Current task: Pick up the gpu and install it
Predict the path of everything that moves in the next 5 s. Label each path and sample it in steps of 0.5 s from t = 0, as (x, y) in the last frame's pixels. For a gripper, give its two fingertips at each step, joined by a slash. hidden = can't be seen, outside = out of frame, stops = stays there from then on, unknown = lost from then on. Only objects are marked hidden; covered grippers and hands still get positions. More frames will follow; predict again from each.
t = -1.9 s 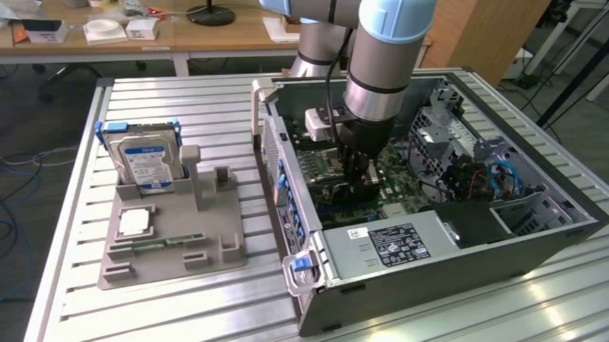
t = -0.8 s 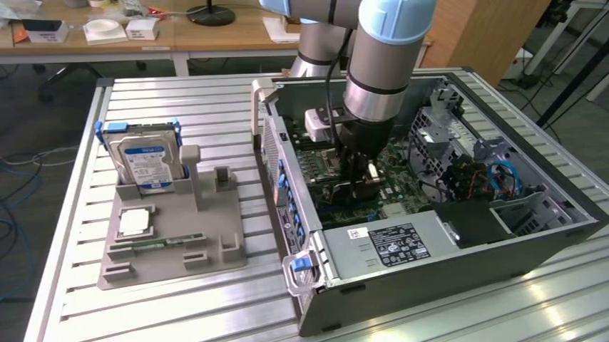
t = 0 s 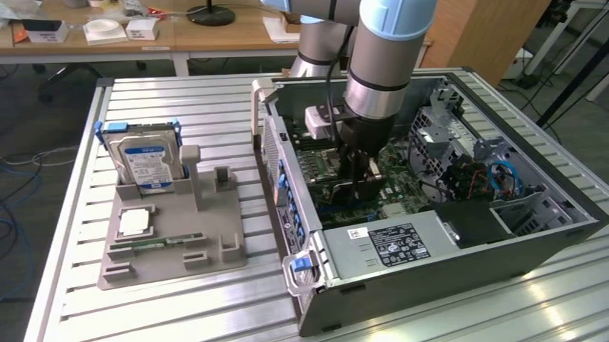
gripper: (343, 179)/(354, 202) (345, 174)/(356, 197) (346, 170)/(357, 193) (346, 169)/(358, 192) (347, 171)/(357, 191) (349, 176)/(354, 187) (350, 180)/(352, 184) stops

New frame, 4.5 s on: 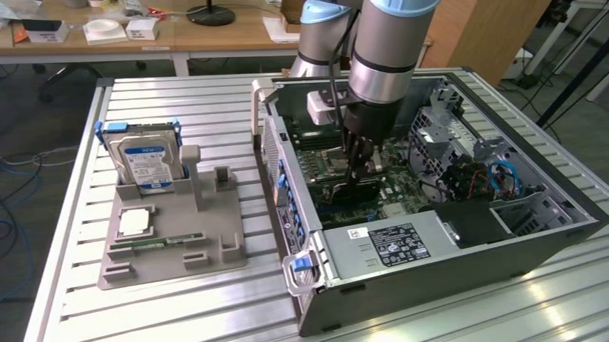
gripper: (351, 183)/(351, 183) (350, 183)/(350, 183) (349, 182)/(349, 182) (349, 183)/(349, 183) (349, 184)/(349, 184) (348, 184)/(349, 184) (349, 182)/(349, 182) (350, 177)/(350, 178) (345, 178)/(345, 178) (337, 178)/(337, 178) (332, 178)/(332, 179)

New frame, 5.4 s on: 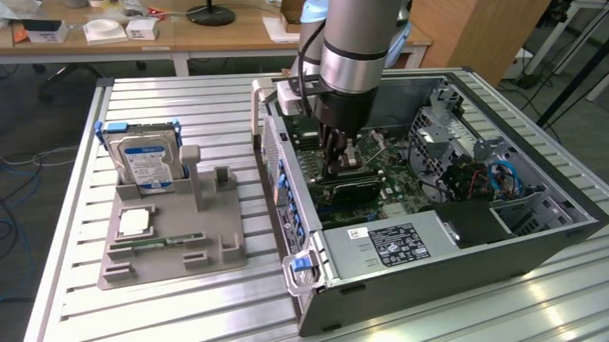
gripper: (328, 179)/(328, 179) (322, 178)/(322, 178) (317, 176)/(317, 177) (312, 176)/(313, 177) (311, 176)/(312, 176) (308, 175)/(308, 176) (304, 175)/(304, 175) stops

